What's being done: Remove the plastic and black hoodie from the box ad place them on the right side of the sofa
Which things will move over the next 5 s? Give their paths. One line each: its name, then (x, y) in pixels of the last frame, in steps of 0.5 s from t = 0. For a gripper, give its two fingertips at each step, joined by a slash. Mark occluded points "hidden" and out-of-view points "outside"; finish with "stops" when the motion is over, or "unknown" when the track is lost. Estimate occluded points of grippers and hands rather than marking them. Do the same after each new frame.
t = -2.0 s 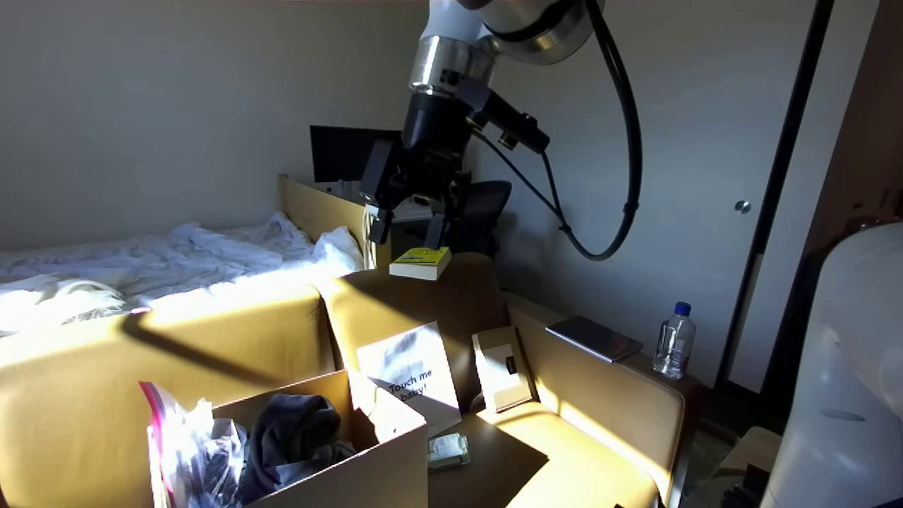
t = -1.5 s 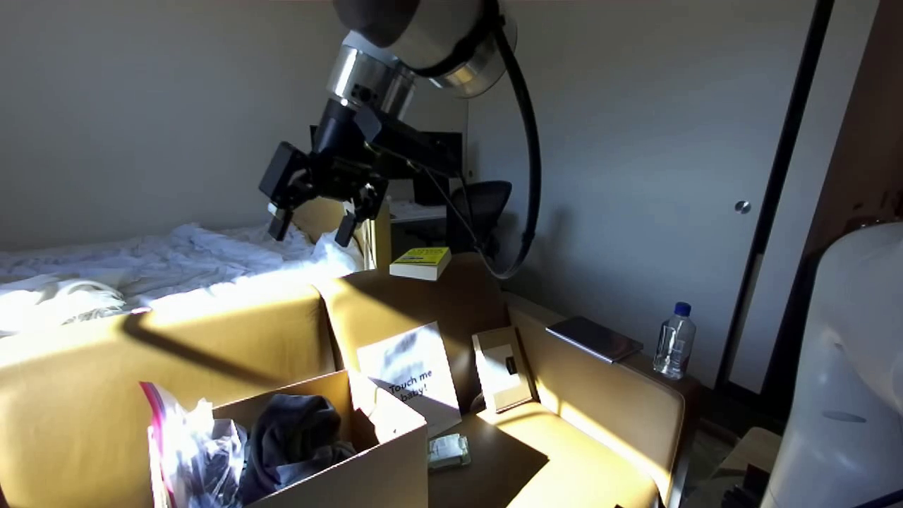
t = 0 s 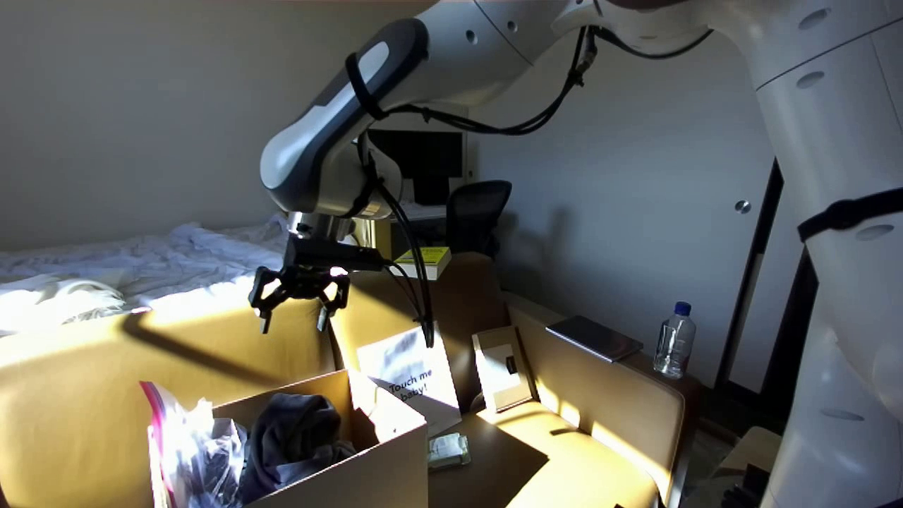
clear plastic bag with pink zipper: (195, 452) (195, 452) (195, 452) (195, 452) (193, 451) (192, 450) (214, 436) (234, 432) (236, 439) (224, 449) (195, 441)
gripper: (320, 331)/(267, 332) (345, 350)/(297, 360) (364, 398)/(316, 420) (352, 434)/(299, 456) (308, 455)/(255, 476) (269, 434)/(216, 451) (291, 421)/(242, 434) (321, 423)/(280, 435) (316, 437)/(296, 444) (299, 430)/(291, 433) (254, 393)/(245, 395)

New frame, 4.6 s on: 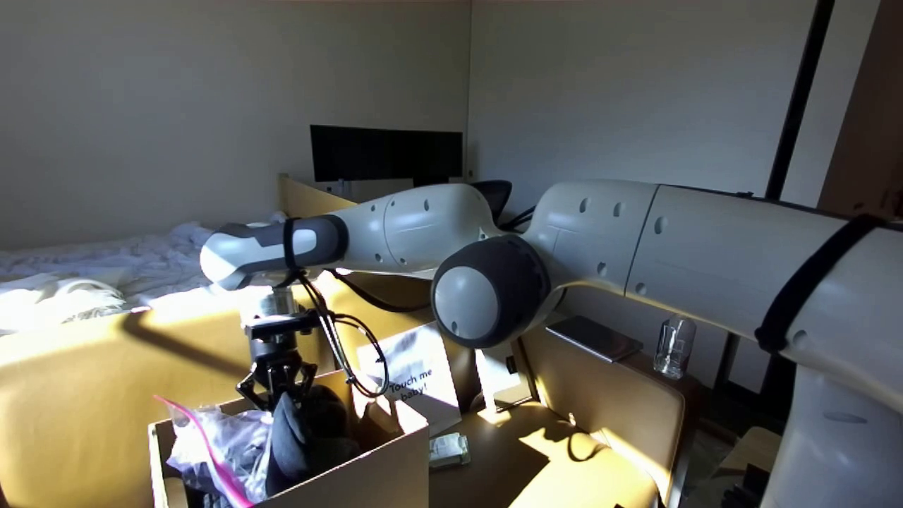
black hoodie: (292, 454) (278, 441) (264, 421) (256, 381) (246, 315) (316, 238) (389, 223) (434, 203) (456, 189) (485, 187) (506, 219)
clear plastic bag with pink zipper: (222, 452) (189, 434) (158, 398) (146, 296) (138, 176) (228, 101) (330, 106) (388, 93) (419, 80) (449, 83) (461, 124)
gripper: (292, 427)/(284, 430) (243, 381)/(234, 384) (225, 339)/(215, 341) (222, 244)/(211, 245) (222, 129)/(211, 129) (290, 52)/(281, 50) (383, 66)/(376, 63) (431, 58)/(425, 55) (460, 49)/(455, 46) (490, 48)/(486, 45) (509, 80)/(504, 78)

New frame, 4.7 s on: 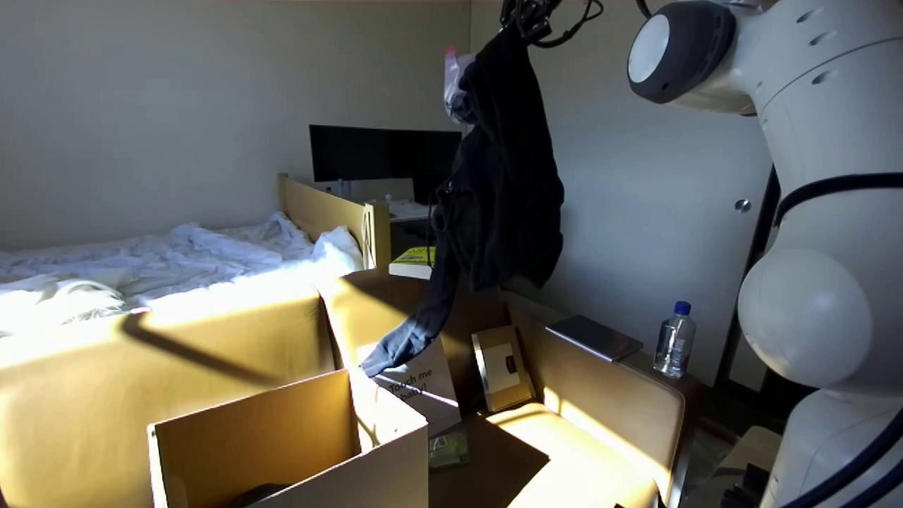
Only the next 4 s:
black hoodie: (497, 190) (514, 243) (472, 338) (442, 405) stops
clear plastic bag with pink zipper: (461, 87) (460, 156) (399, 288) (356, 378) stops
gripper: (500, 55)/(496, 52) (498, 114)/(493, 112) (445, 207)/(439, 206) (420, 266)/(400, 260) (422, 262)/(385, 254) (391, 274)/(348, 278) (315, 346)/(264, 354) (288, 371)/(243, 368) (270, 378)/(220, 385)

